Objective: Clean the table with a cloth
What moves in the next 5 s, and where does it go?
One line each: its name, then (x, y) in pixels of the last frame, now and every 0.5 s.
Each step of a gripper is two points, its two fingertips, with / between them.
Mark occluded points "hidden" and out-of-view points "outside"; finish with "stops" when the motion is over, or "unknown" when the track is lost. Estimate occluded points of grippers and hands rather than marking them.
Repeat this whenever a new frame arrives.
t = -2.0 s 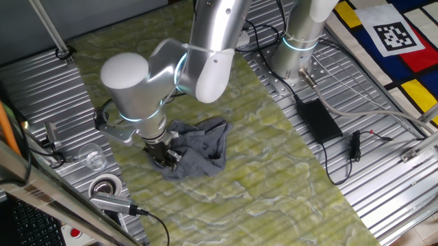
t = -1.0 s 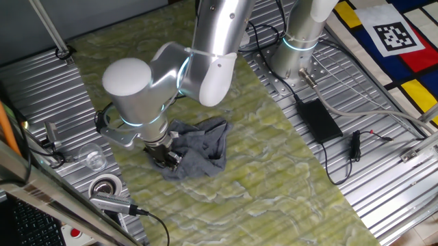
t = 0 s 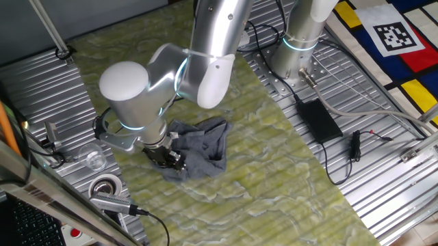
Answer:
gripper: (177, 169)/(161, 163) (176, 170)/(160, 164) (172, 171)/(157, 164) (171, 172)/(156, 165) (179, 156)/(163, 150) (184, 154)/(167, 149) (184, 154)/(168, 148) (184, 155)/(168, 148) (186, 152)/(169, 147) (192, 139)/(175, 135) (192, 140)/(175, 135)

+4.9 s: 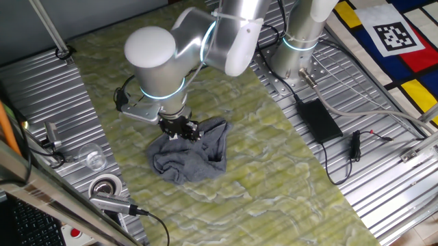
grey cloth: (190, 152) (190, 152) (190, 152) (190, 152) (190, 152) (190, 152) (191, 152) (191, 152) (194, 156) (197, 162) (198, 168)
gripper: (191, 141)/(174, 136) (191, 140)/(174, 136) (193, 139)/(174, 135) (200, 146)/(177, 142) (201, 153)/(178, 149) (202, 157)/(180, 152) (199, 159)/(182, 155) (195, 161)/(185, 158) (192, 163)/(191, 162) (196, 171)/(195, 170) (195, 177)/(194, 176)

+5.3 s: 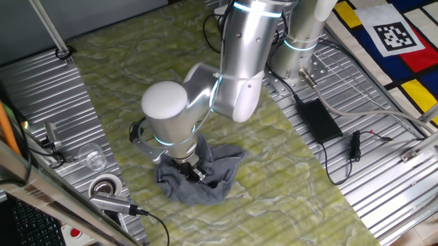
grey cloth: (197, 172) (192, 175) (188, 178) (182, 172) (177, 167) (187, 158) (197, 149) (202, 148) (207, 149) stops
gripper: (193, 180)/(192, 179) (187, 183)/(186, 183) (179, 186)/(179, 186) (171, 180)/(170, 179) (167, 164)/(166, 163) (174, 150)/(173, 149) (188, 144)/(187, 144) (202, 147)/(201, 146) stops

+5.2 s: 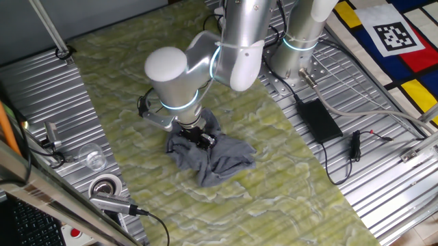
grey cloth: (209, 150) (223, 158) (235, 165) (236, 170) (233, 177) (225, 180) (216, 182) (208, 179) (199, 176) (209, 170) (220, 165)
gripper: (206, 150)/(205, 150) (225, 156)/(224, 155) (232, 161)/(231, 161) (230, 170)/(229, 170) (223, 175)/(223, 174) (210, 179)/(209, 179) (196, 186)/(195, 185) (182, 186)/(182, 185) (177, 173)/(176, 173) (181, 157)/(180, 157) (199, 149)/(198, 149)

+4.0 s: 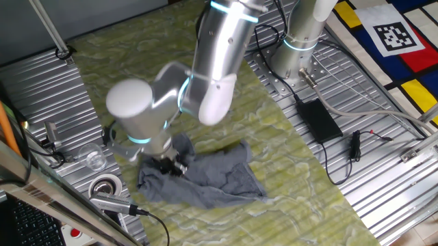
grey cloth: (199, 176) (209, 170) (220, 165) (230, 163) (238, 170) (237, 180) (226, 181) (217, 175) (208, 168) (201, 163) (202, 163)
gripper: (177, 176)/(176, 175) (180, 159)/(179, 159) (196, 150)/(195, 150) (216, 149)/(215, 149) (227, 159)/(226, 159) (223, 174)/(222, 173) (204, 174)/(203, 173) (186, 165)/(185, 164) (178, 152)/(177, 152) stops

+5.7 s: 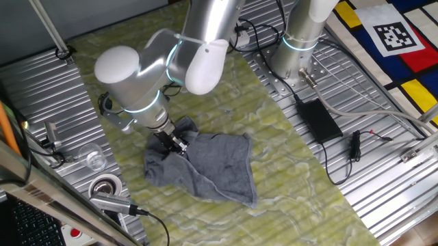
grey cloth: (202, 163) (202, 163) (202, 163) (202, 163) (202, 163) (189, 146) (177, 132) (174, 130) (177, 134) stops
gripper: (181, 153)/(180, 152) (181, 152)/(180, 152) (181, 153)/(180, 152) (181, 153)/(180, 152) (181, 153)/(180, 152) (168, 133)/(167, 133) (149, 116)/(149, 116) (150, 116)/(149, 116) (161, 132)/(160, 131) (165, 136)/(165, 136) (166, 136)/(165, 136)

